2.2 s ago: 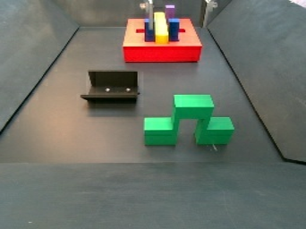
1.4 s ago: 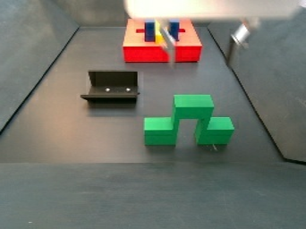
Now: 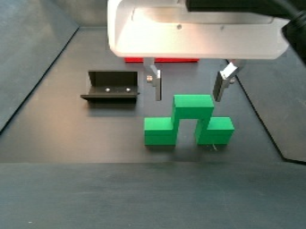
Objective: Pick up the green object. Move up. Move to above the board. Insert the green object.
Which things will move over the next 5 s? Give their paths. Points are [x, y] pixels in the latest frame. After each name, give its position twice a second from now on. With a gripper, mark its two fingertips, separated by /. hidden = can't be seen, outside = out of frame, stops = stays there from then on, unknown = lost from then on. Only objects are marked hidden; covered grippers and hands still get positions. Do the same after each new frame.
green arch-shaped block: [189, 121] [189, 121] [189, 121] [189, 121] [189, 118] [188, 114] [189, 113] [193, 97] hidden hidden hidden
gripper: [159, 96]/[213, 97] [161, 99]/[212, 99] [163, 108]/[211, 108] [165, 114]/[212, 113] [176, 110]/[198, 110] [174, 106]/[195, 106] [176, 104]/[198, 104] [177, 91]/[200, 91] [190, 24]/[220, 24] outside outside

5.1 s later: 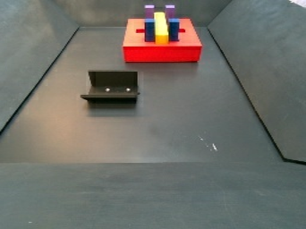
green arch-shaped block: hidden hidden hidden hidden [158, 0] [159, 0] [159, 4] [159, 8] stops

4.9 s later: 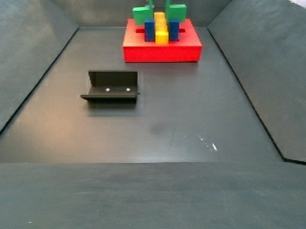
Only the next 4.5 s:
green arch-shaped block: [160, 9] [161, 11] [161, 16] [161, 16] [162, 16] [161, 17] [160, 19] [160, 22] [160, 26] [160, 27]
gripper: outside outside [153, 6]/[165, 6] [151, 6]/[163, 6] [154, 7]/[166, 6] [153, 8]/[164, 7] [152, 9]/[164, 9] [152, 14]/[163, 13] [153, 20]/[164, 19] [153, 21]/[164, 20]

